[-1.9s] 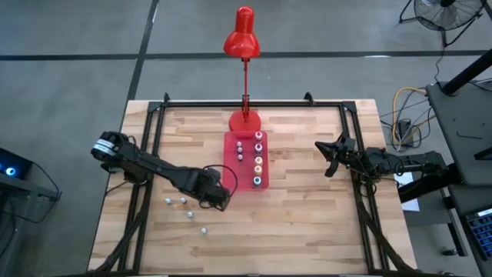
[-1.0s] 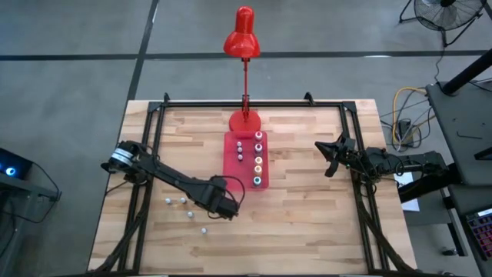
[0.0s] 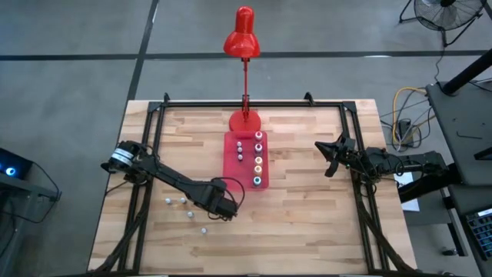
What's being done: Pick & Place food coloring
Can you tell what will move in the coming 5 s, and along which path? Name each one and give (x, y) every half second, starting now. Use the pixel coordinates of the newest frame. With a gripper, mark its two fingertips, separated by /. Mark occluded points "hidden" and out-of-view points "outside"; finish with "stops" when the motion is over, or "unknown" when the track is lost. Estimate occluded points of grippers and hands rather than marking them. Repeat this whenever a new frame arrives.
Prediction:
robot's left gripper: (212, 201)/(218, 205) (214, 202)/(216, 203) (216, 197)/(217, 198) (224, 176)/(225, 178) (230, 161)/(231, 162) (238, 159)/(239, 160) (242, 159)/(243, 160) stops

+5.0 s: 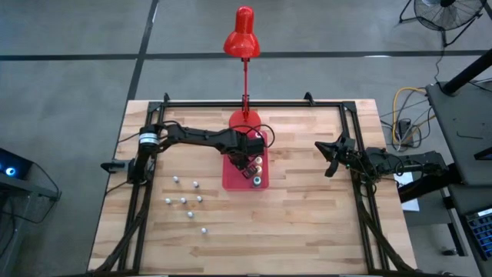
robot's left gripper: (241, 161)/(243, 163) (241, 160)/(244, 164) (240, 161)/(243, 165) (233, 161)/(238, 164) (230, 164)/(235, 166) (230, 164)/(235, 166) (229, 163)/(234, 165) (230, 165)/(235, 167) (230, 164)/(235, 166) (227, 164)/(232, 166) (224, 166)/(230, 168)

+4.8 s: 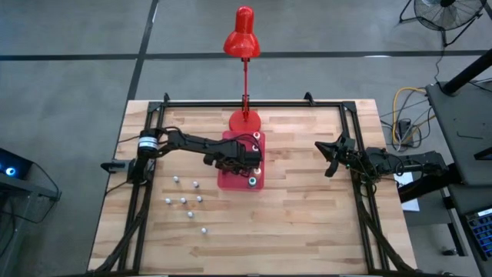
robot's left gripper: (226, 166)/(232, 167) (224, 167)/(229, 169) (223, 167)/(228, 169) (226, 171)/(231, 172) (229, 170)/(234, 172) (229, 168)/(234, 170) (230, 168)/(233, 170) (230, 168)/(232, 169) (231, 163)/(233, 164) (237, 160)/(238, 161) (239, 162)/(241, 163)

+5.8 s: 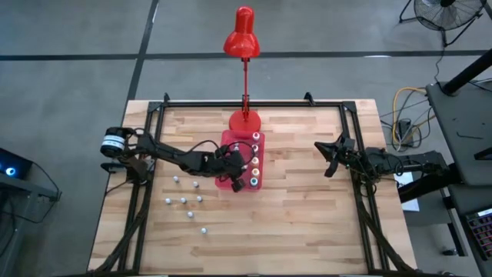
small white-capped food coloring bottle: (244, 168) (243, 164) (241, 161) (240, 159) (240, 159) (236, 168) (230, 182) (229, 193) (229, 195) (232, 208) (236, 219)
robot's left gripper: (246, 166)/(247, 168) (247, 162)/(248, 163) (243, 156)/(244, 158) (242, 157)/(243, 158) (244, 159)/(245, 161) (236, 160)/(237, 162) (232, 184)/(232, 185) (231, 192)/(231, 194) (229, 193)/(230, 195) (234, 208)/(234, 210) (238, 218)/(238, 219)

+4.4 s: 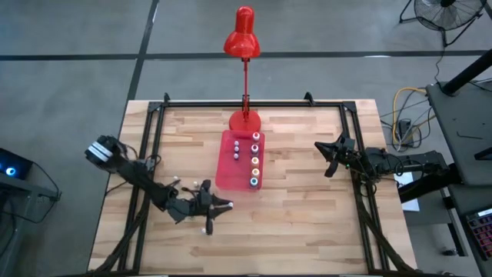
small white-capped food coloring bottle: (231, 205) (236, 217) (235, 227) (234, 238) (236, 242) (236, 241) (236, 241) (236, 241) (236, 243) hidden hidden
robot's left gripper: (232, 205)/(233, 206) (238, 217)/(238, 219) (234, 233)/(234, 235) (234, 239)/(234, 241) (238, 244)/(238, 246) (238, 241)/(238, 243) (238, 241)/(238, 243) (238, 242)/(238, 246) (238, 243)/(239, 248) (236, 236)/(237, 241) (229, 230)/(232, 240)

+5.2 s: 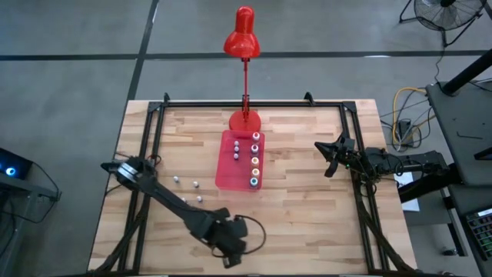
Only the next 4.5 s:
robot's left gripper: (235, 236)/(237, 246) (237, 238)/(240, 247) (237, 242)/(240, 251) (237, 241)/(239, 249) (238, 242)/(238, 243) (235, 213)/(236, 215) (235, 169)/(235, 170) (235, 158)/(236, 160) (231, 163)/(232, 164) (231, 149)/(231, 150)

